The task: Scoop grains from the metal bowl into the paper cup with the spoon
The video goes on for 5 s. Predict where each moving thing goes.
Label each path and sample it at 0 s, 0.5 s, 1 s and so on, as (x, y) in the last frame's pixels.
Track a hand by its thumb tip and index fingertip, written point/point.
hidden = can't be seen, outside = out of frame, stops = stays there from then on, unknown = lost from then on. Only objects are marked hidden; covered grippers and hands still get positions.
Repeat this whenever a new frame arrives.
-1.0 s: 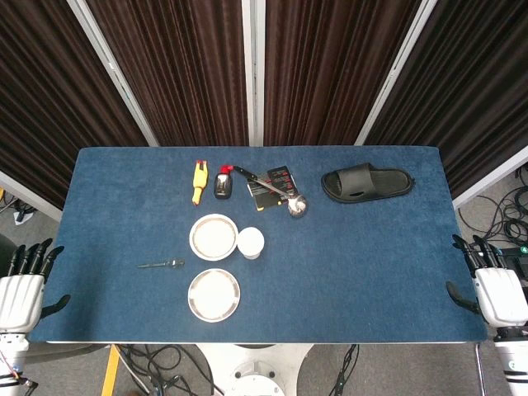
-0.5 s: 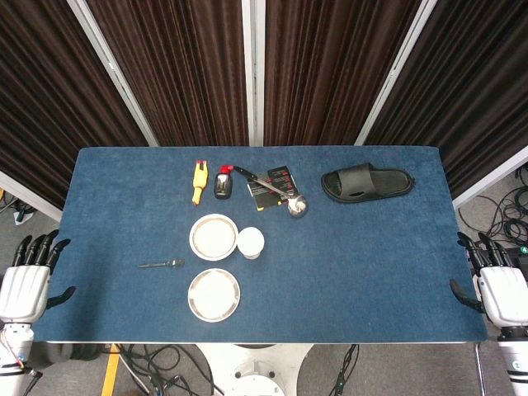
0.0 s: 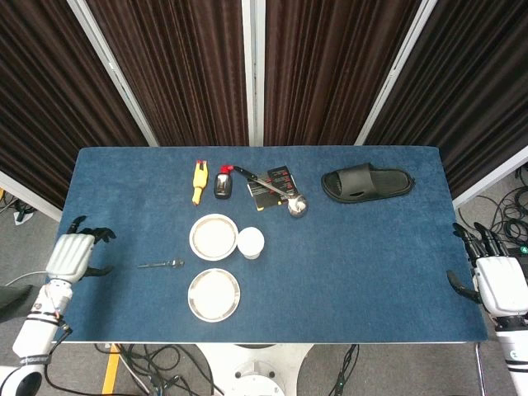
small metal spoon: (164, 264) (164, 264) (164, 264) (164, 264) (161, 260) (159, 251) (168, 236) (187, 230) (197, 233) (199, 236) (198, 231)
left robot hand: (111, 268)/(115, 237) (152, 266)/(153, 247) (153, 271)/(153, 260) (151, 269)/(152, 260) (149, 264)/(151, 256) (146, 252)/(149, 245) (155, 234)/(158, 226) (175, 226)/(181, 216) (190, 231)/(196, 222) (190, 236)/(196, 228) (184, 232)/(187, 223)
right robot hand: (449, 271)/(454, 224) (449, 272)/(455, 225) (450, 274)/(455, 227) (450, 275)/(456, 228) (451, 274)/(457, 228) (454, 272)/(459, 225) (458, 268)/(463, 219) (460, 266)/(466, 218) stops

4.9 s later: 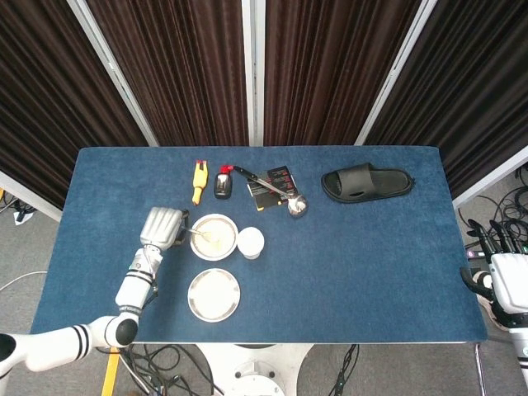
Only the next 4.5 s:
small metal spoon: (197, 233) (202, 224) (229, 231) (233, 231) (241, 235) (239, 234) (233, 235) (205, 271) (206, 294) (205, 290)
left robot hand: (183, 233)/(186, 224) (188, 226)/(191, 216) (214, 228)/(219, 219) (223, 229)/(231, 219) (236, 232)/(244, 223) (236, 231)/(246, 222) (223, 230)/(230, 220) (191, 266)/(196, 257) (197, 290)/(204, 280) (185, 281)/(193, 256)
right robot hand: (461, 268)/(469, 219) (463, 266)/(470, 218) (470, 262)/(478, 212) (470, 262)/(480, 213) (472, 264)/(481, 215) (471, 264)/(480, 215) (470, 263)/(479, 215) (464, 262)/(471, 214) stops

